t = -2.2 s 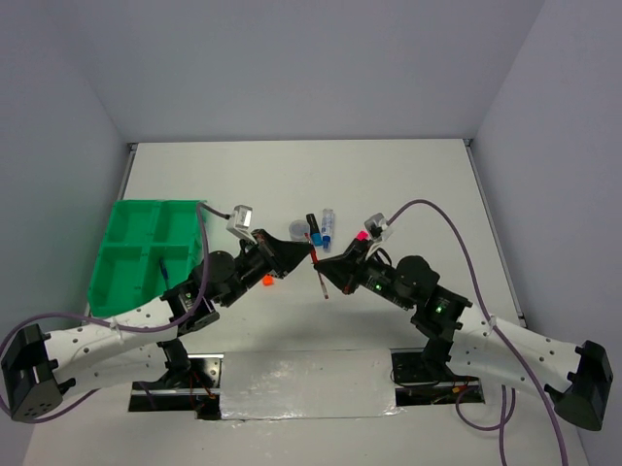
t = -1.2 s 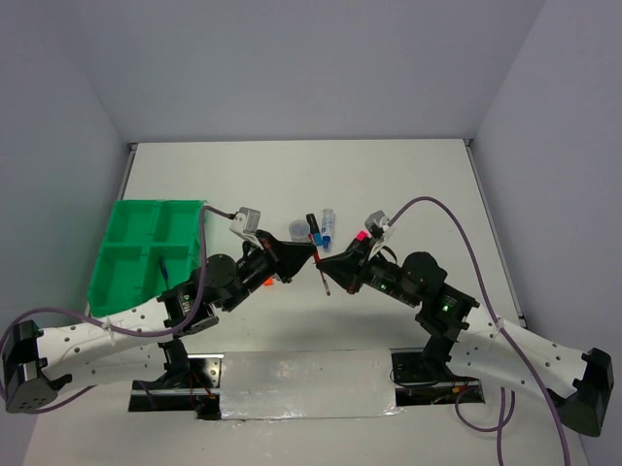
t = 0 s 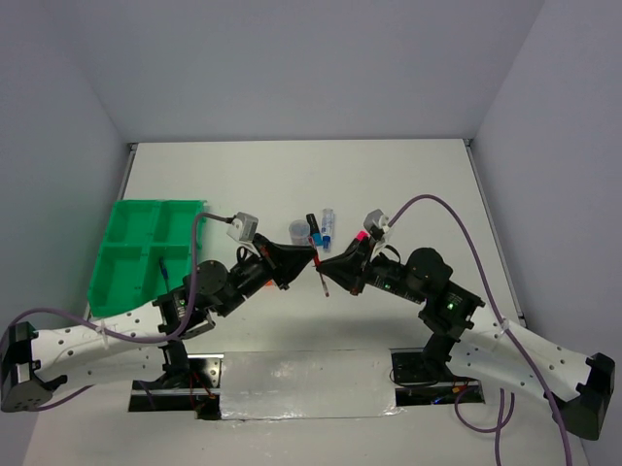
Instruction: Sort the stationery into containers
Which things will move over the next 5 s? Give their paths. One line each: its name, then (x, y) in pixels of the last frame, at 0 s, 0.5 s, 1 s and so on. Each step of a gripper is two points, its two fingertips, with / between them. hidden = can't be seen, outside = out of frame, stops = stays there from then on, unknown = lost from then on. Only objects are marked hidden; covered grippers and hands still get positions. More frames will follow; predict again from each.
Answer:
red pen: (319, 266) (321, 263) (325, 245) (323, 244) (315, 251) (314, 253) (314, 251) (314, 250) (316, 253) (319, 256) (321, 258)
robot's left gripper: (316, 253)/(316, 253) (317, 250)/(318, 250) (316, 273)/(325, 282) (289, 251)/(310, 266) (293, 215)/(324, 232) (292, 209)/(321, 218) (306, 216)/(326, 223) (312, 219)/(316, 220) (317, 218)/(321, 220) (322, 224)/(326, 226) (323, 227)/(327, 228)
robot's right gripper: (317, 262)/(318, 261) (319, 259)/(319, 258) (325, 242)/(325, 241) (322, 241)/(323, 240) (312, 249)/(312, 248) (312, 250)/(313, 249) (312, 246)/(313, 245) (311, 246)/(312, 246) (315, 244)/(315, 243) (317, 248)/(318, 248) (319, 249)/(320, 249)

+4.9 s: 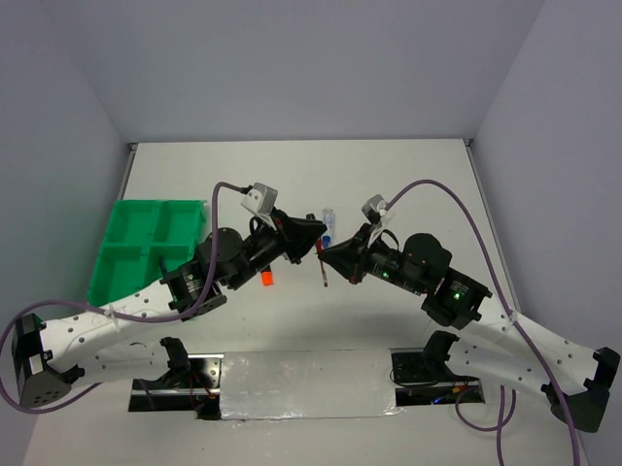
red pen: (321, 257) (322, 259) (323, 260) (317, 253) (312, 246) (264, 234) (194, 233) (175, 257) (176, 271) (176, 278) (176, 280)
robot's left gripper: (323, 227)/(326, 229) (324, 227)/(328, 228) (325, 232)/(328, 234) (318, 229)/(324, 231) (318, 230)/(320, 231) (283, 227)/(286, 227) (170, 216)/(173, 215) (163, 249)/(165, 248) (160, 263)/(165, 260) (143, 267)/(172, 246) (219, 234)/(253, 224)
robot's right gripper: (319, 250)/(319, 249) (322, 248)/(322, 248) (322, 253)/(323, 253) (318, 253)/(319, 252) (312, 241)/(312, 240) (308, 253)/(324, 228) (326, 262)/(345, 237) (328, 268)/(345, 241) (328, 271)/(343, 243) (325, 274)/(340, 245) (335, 256)/(358, 239)

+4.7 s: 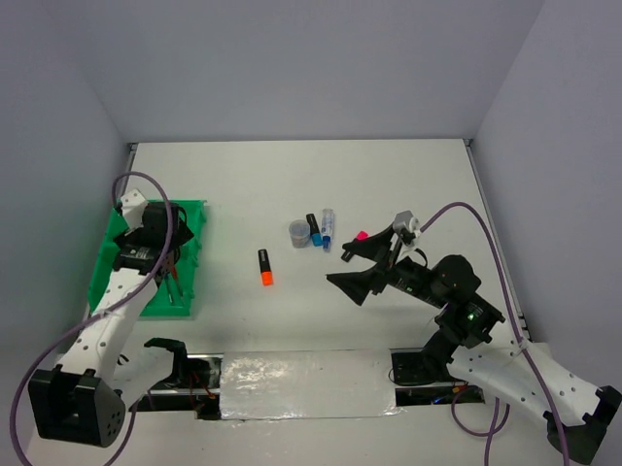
orange-capped highlighter: (265, 267) (265, 267) (265, 267) (264, 267) (216, 225) (162, 217) (135, 214) (130, 228) hidden (136, 228) (136, 228)
robot's left gripper: (147, 253)/(177, 231) (236, 245)/(269, 238) (251, 263)/(277, 257) (259, 260)/(269, 258) (190, 207)/(200, 200) (117, 207)/(126, 199) (116, 211)/(125, 205) (108, 217)/(134, 197) (253, 175)/(287, 169) (293, 202)/(323, 198) (294, 214)/(321, 208)
robot's right gripper: (326, 272)/(342, 244) (342, 252)/(368, 240) (343, 256)/(370, 245) (340, 258)/(368, 246) (339, 260)/(365, 245) (336, 269)/(359, 251) (336, 276)/(357, 255) (333, 280)/(354, 258) (361, 252)/(392, 250) (368, 253)/(399, 256) (364, 258)/(395, 260)

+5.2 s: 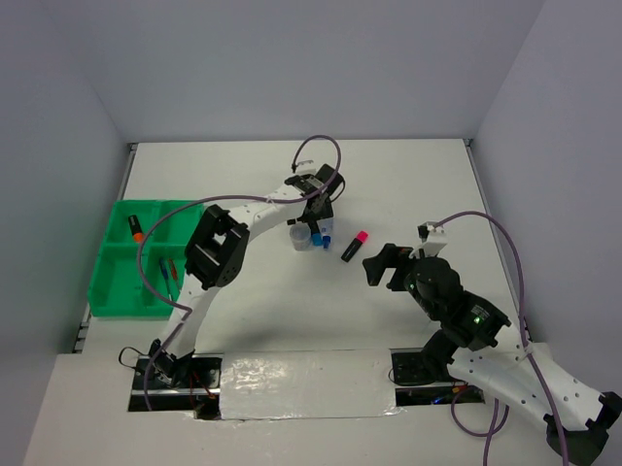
blue-capped highlighter: (314, 230) (303, 219) (290, 204) hidden hidden hidden hidden (142, 222) stops
small clear round jar: (300, 236) (292, 242) (281, 247) (281, 248) (281, 248) (281, 248) (281, 248) (281, 248) (281, 248) (281, 248) hidden
robot's left gripper: (293, 220)/(319, 215) (300, 224)/(313, 221) (284, 202)/(294, 199) (144, 153)/(155, 148) (108, 193)/(118, 188) (109, 204)/(120, 198) (110, 209)/(138, 191) (200, 149)/(235, 143) (326, 215)/(356, 229) (346, 250)/(372, 264) (346, 241)/(369, 253)
robot's right gripper: (364, 259)/(395, 261) (363, 260)/(394, 261) (357, 263)/(387, 262) (350, 264)/(378, 261) (346, 270)/(374, 265) (343, 271)/(371, 266) (343, 273)/(371, 270) (365, 252)/(397, 262) (401, 245)/(427, 265) (418, 246)/(444, 264) (406, 250)/(434, 265)

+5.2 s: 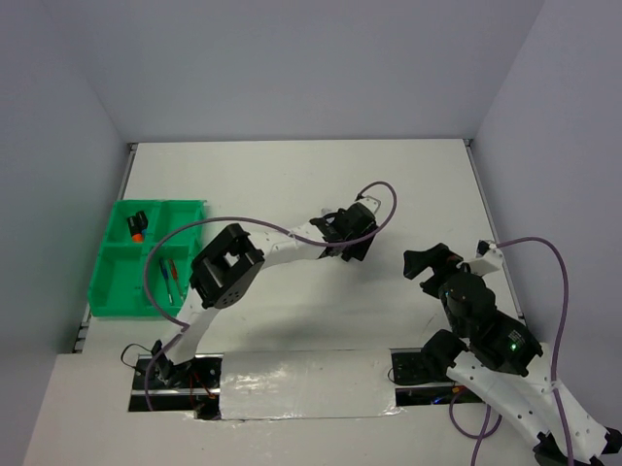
pink-capped highlighter: (355, 246) (357, 255) hidden hidden hidden hidden (136, 219) stops
robot's left gripper: (342, 240)/(363, 251) (351, 253)/(357, 257) (227, 147)/(238, 144) (117, 194)/(125, 189) (125, 207)/(133, 201) (119, 219)/(144, 202) (156, 182)/(189, 169) (260, 198)/(294, 203) (263, 239)/(295, 243) (268, 246)/(293, 249) (242, 235)/(267, 231)
robot's right gripper: (406, 250)/(433, 265) (407, 248)/(434, 262) (404, 248)/(432, 260) (377, 255)/(406, 259) (372, 255)/(401, 256) (370, 255)/(401, 256) (368, 254)/(398, 254) (365, 257)/(396, 257) (362, 260)/(392, 259) stops

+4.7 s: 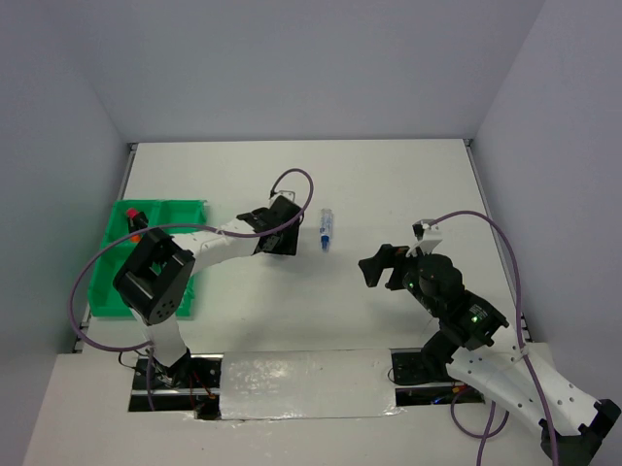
small clear round jar: (281, 248) hidden hidden (121, 285) hidden hidden hidden hidden hidden hidden hidden
robot's left gripper: (267, 245)/(290, 248) (192, 230)/(214, 215) (104, 289)/(111, 262) (105, 295)/(111, 270) (111, 295)/(121, 262) (130, 267)/(150, 236) (158, 255)/(187, 236) (162, 251)/(191, 234) (165, 250)/(194, 235) stops
robot's right gripper: (360, 260)/(390, 258) (358, 261)/(388, 258) (353, 265)/(383, 260) (350, 267)/(379, 261) (345, 269)/(374, 263) (328, 245)/(360, 242) (319, 243)/(335, 216) (335, 229)/(336, 199) (333, 224)/(327, 194) (332, 230)/(323, 202) (328, 226)/(319, 202)

